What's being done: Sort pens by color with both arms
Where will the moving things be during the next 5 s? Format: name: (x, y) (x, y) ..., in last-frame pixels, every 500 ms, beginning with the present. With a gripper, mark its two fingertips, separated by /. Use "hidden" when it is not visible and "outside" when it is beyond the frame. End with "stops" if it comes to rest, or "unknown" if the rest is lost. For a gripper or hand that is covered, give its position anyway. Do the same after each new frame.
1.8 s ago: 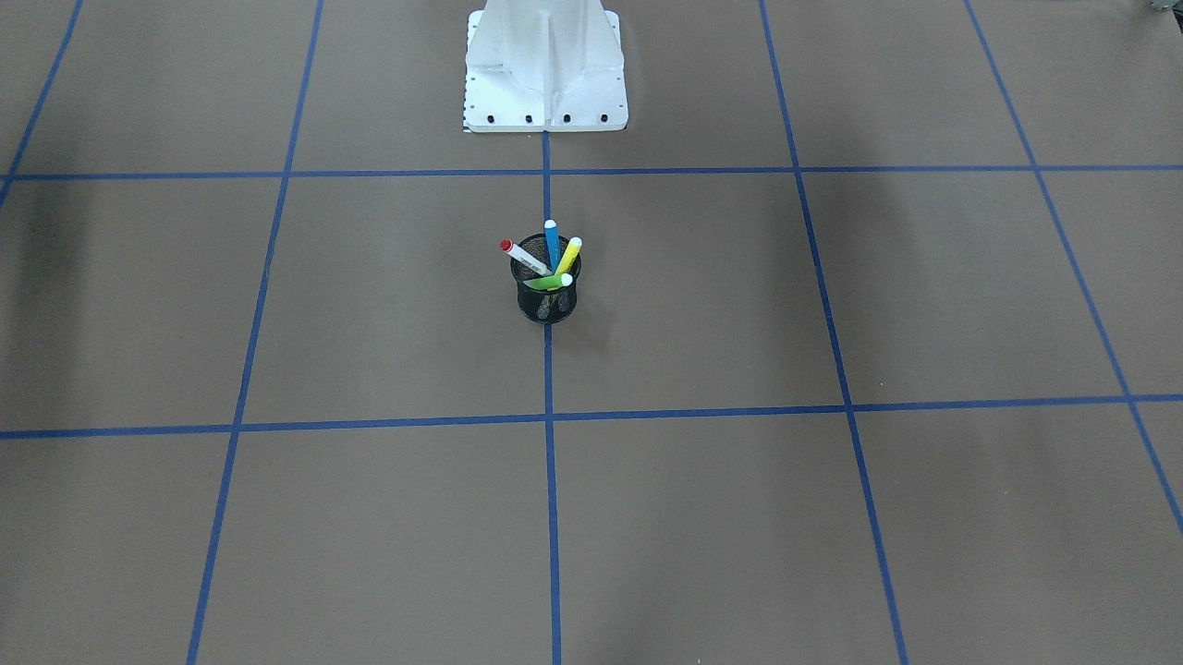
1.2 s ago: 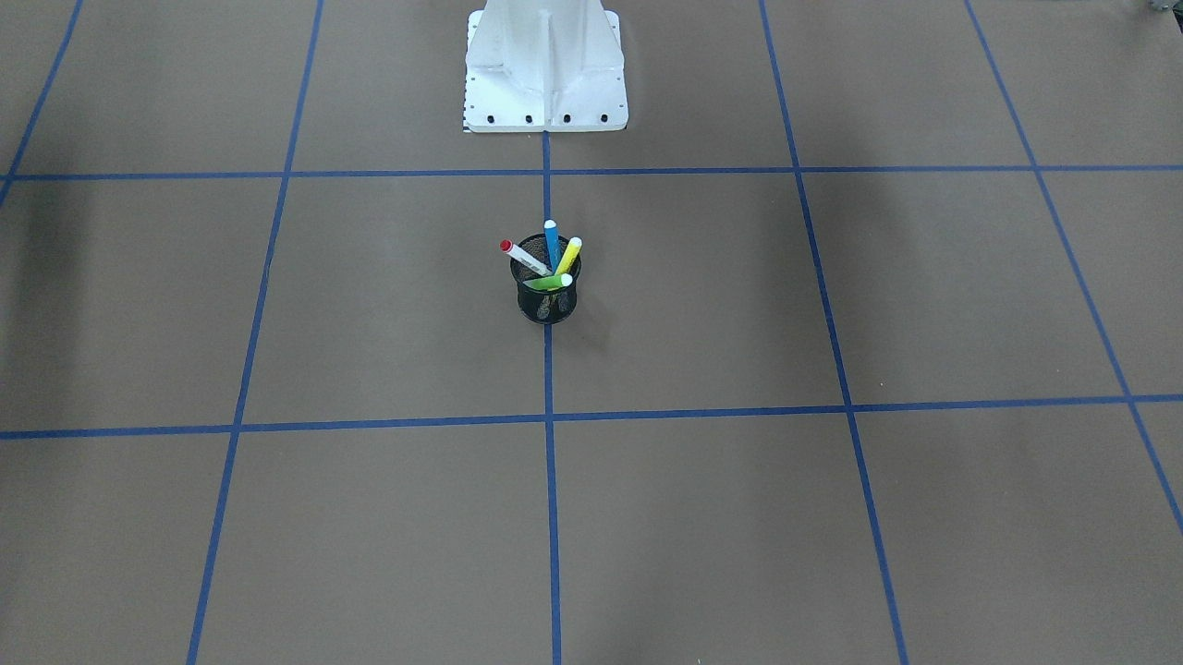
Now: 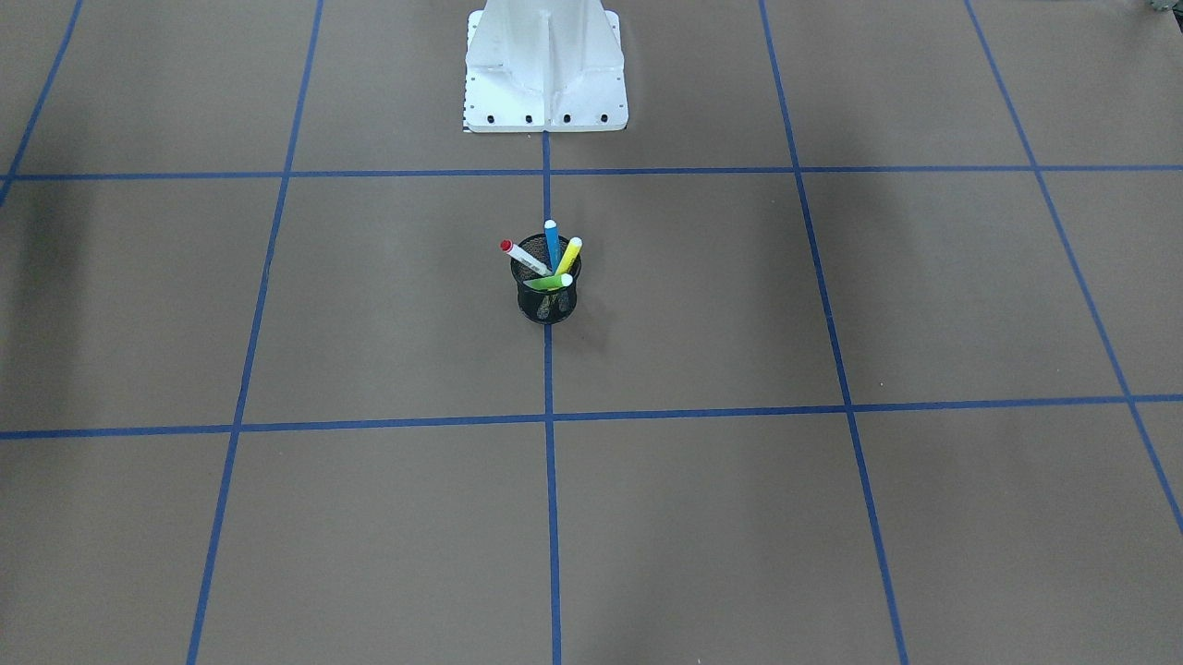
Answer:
robot's right gripper: outside outside outside outside outside outside (204, 262)/(126, 281) (434, 232)/(360, 248) (529, 191)/(458, 209) (551, 184)/(490, 201) (572, 193)/(522, 210)

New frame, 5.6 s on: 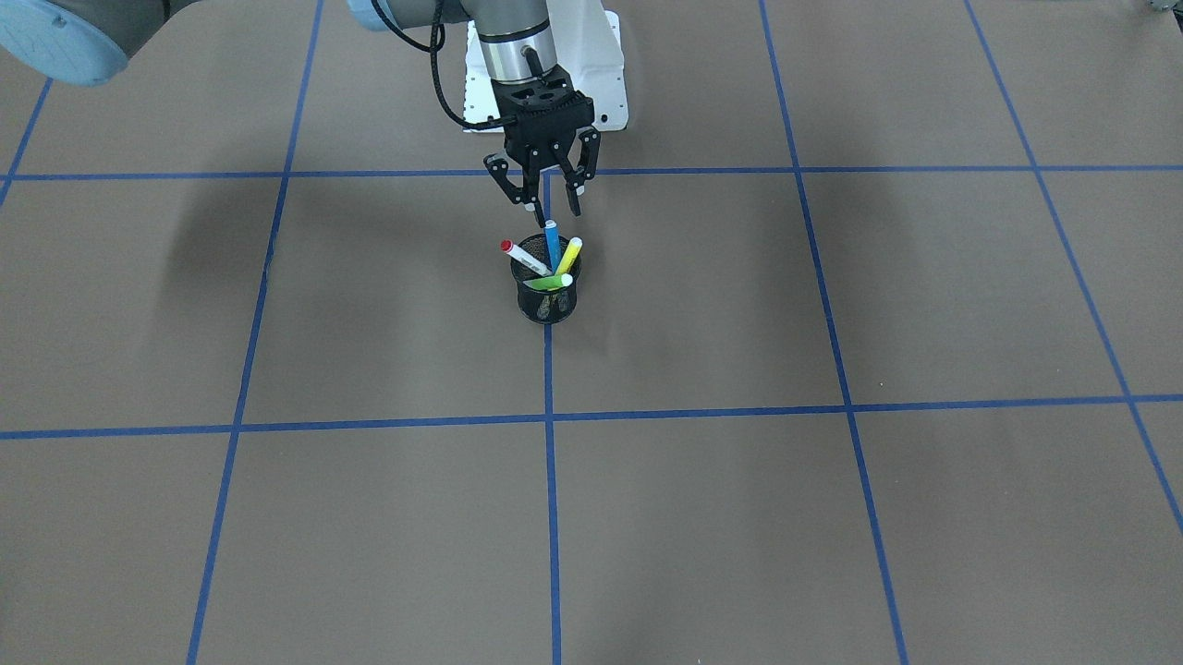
blue pen: (553, 262) (553, 262) (553, 262) (553, 262) (551, 252) (546, 229) (515, 238) (478, 254) (445, 400) (430, 497) (427, 520)
robot's left gripper: outside outside outside outside outside outside outside outside outside outside/(1176, 193) outside/(1172, 190)
robot's right gripper: (575, 214)/(543, 225) (571, 221)/(539, 232) (568, 231)/(538, 240) (562, 235)/(537, 242) (558, 232)/(546, 236) (544, 193)/(530, 197) (518, 153)/(504, 157) (476, 213)/(459, 215) (441, 382)/(425, 382) (436, 484)/(421, 483) (417, 498)/(402, 497)

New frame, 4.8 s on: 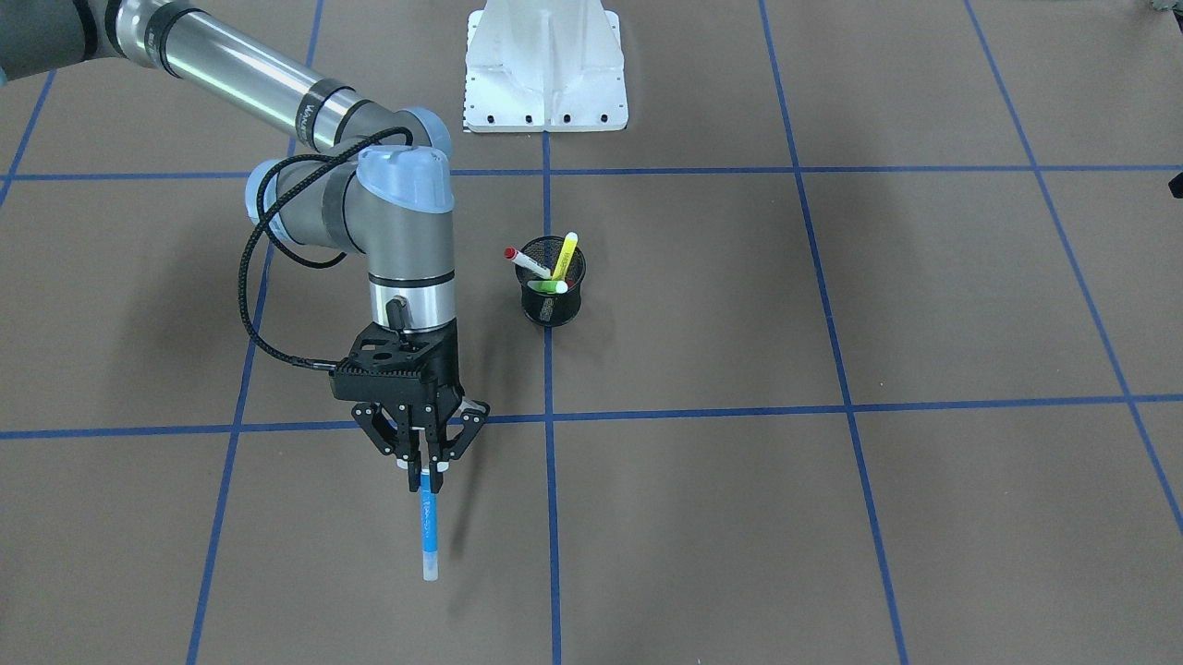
blue pen: (429, 523) (424, 518) (419, 513) (414, 508) (445, 503) (473, 499) stops
robot's left gripper: outside/(1173, 191) outside/(1172, 189) outside/(1171, 188) outside/(1171, 189) outside/(1171, 189) (1160, 218)/(1087, 213) (955, 234)/(884, 240) (765, 204)/(693, 221) (666, 190)/(597, 216) (572, 226)/(508, 262) (547, 238)/(492, 274)
robot's right gripper: (425, 497)/(409, 496) (415, 494)/(400, 493) (418, 481)/(404, 480) (421, 471)/(407, 470) (439, 449)/(378, 452) (414, 399)/(336, 408) (299, 384)/(220, 389) (113, 385)/(33, 393) (43, 350)/outside stops

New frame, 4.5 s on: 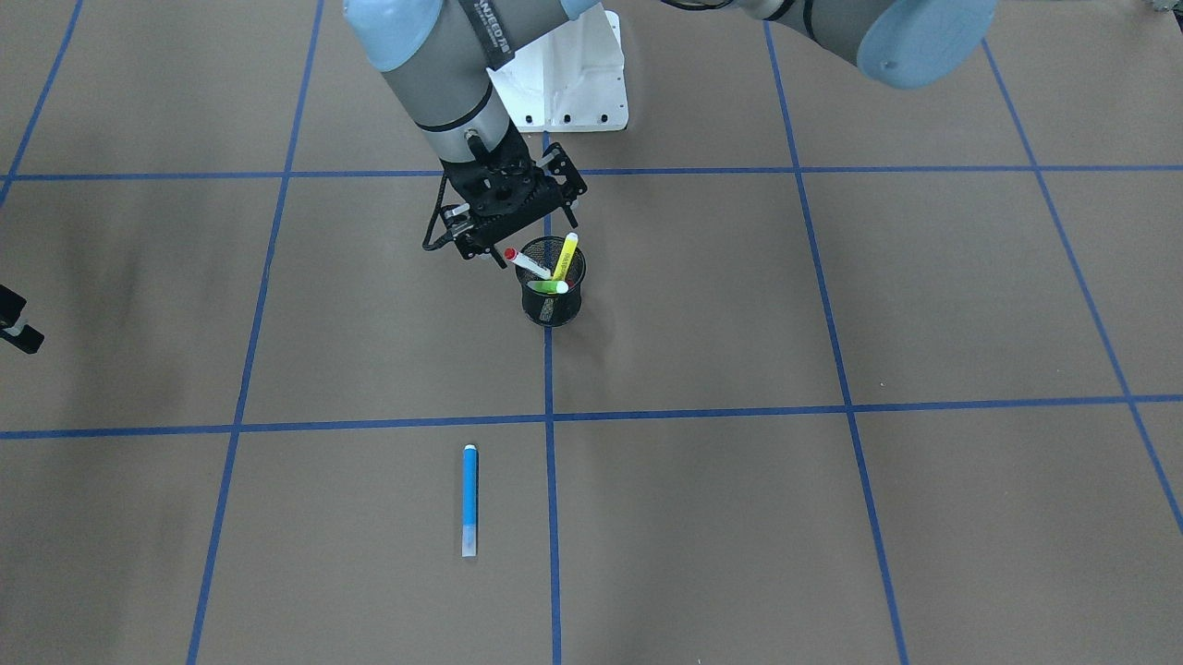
white pen with red cap: (540, 272) (540, 272) (540, 272) (540, 274) (540, 276) (542, 256) (545, 223) (544, 256) (538, 366) (532, 477) (537, 520)
green pen: (545, 288) (545, 288) (545, 288) (544, 290) (542, 291) (546, 284) (553, 272) (556, 266) hidden hidden hidden
robot's left gripper: (573, 226)/(508, 262) (547, 238)/(493, 274) (532, 245)/(492, 271) (528, 249)/(500, 268) (525, 251)/(504, 266) (524, 242)/(513, 249) (526, 186)/(515, 194) (540, 195)/(526, 203) (545, 308)/(529, 311) (536, 435)/(520, 436) (548, 485)/(534, 487)
robot's right gripper: (37, 346)/outside (37, 348)/outside (36, 350)/outside (35, 352)/outside (35, 353)/outside (36, 354)/outside (34, 356)/outside (31, 360)/outside (25, 368)/outside stops

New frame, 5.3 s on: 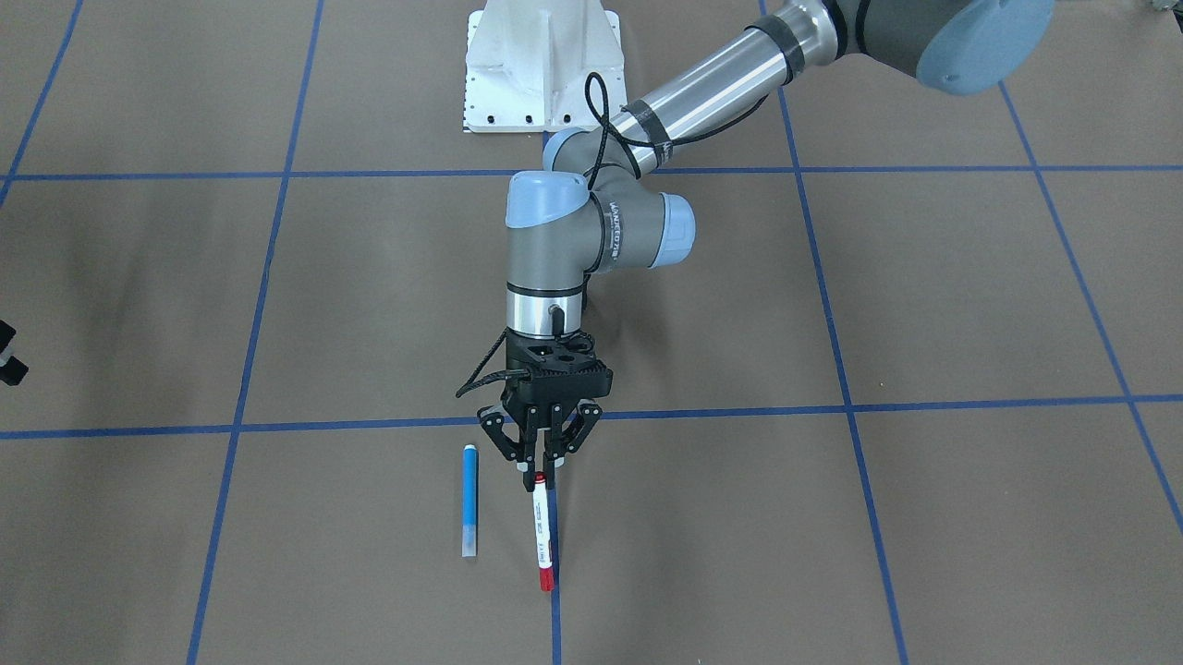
robot's left gripper: (547, 488)/(533, 490) (550, 483)/(519, 486) (555, 458)/(476, 462) (607, 439)/(527, 439) (792, 411)/(714, 401) (970, 384)/(890, 371) (1097, 351)/(1019, 339) (1122, 345)/(1048, 337) stops
robot's right gripper: (20, 378)/outside (20, 380)/outside (22, 385)/outside (67, 396)/outside (263, 367)/(195, 369) (441, 288)/(368, 286) (537, 242)/(464, 237) (598, 251)/(529, 241) (599, 253)/(544, 244) (583, 246)/(542, 238) (581, 240)/(545, 233)

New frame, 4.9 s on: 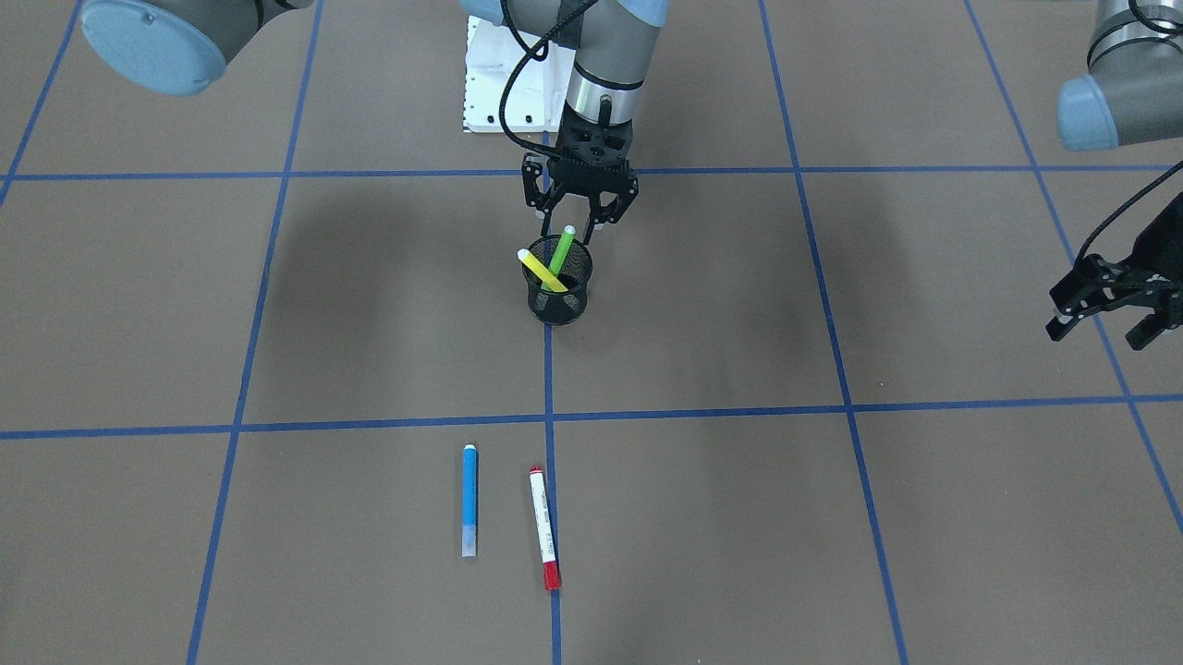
green pen: (556, 266) (556, 266) (556, 266) (556, 266) (556, 262) (557, 238) (558, 214) (570, 256) (595, 375) (605, 449) (604, 487)
robot's left gripper: (1128, 344)/(1053, 336) (1127, 337)/(1053, 328) (1126, 332)/(1052, 324) (1126, 329)/(1052, 321) (1126, 326)/(1052, 318) (1125, 326)/(1052, 318) (1125, 323)/(1051, 316) (1119, 314)/(1047, 306) stops
robot's right gripper: (583, 240)/(545, 233) (581, 238)/(548, 232) (579, 239)/(551, 234) (577, 242)/(552, 238) (570, 241)/(558, 239) (560, 205)/(547, 202) (560, 168)/(546, 166) (580, 191)/(564, 190) (613, 333)/(597, 333) (608, 438)/(593, 439) (597, 468)/(582, 469)

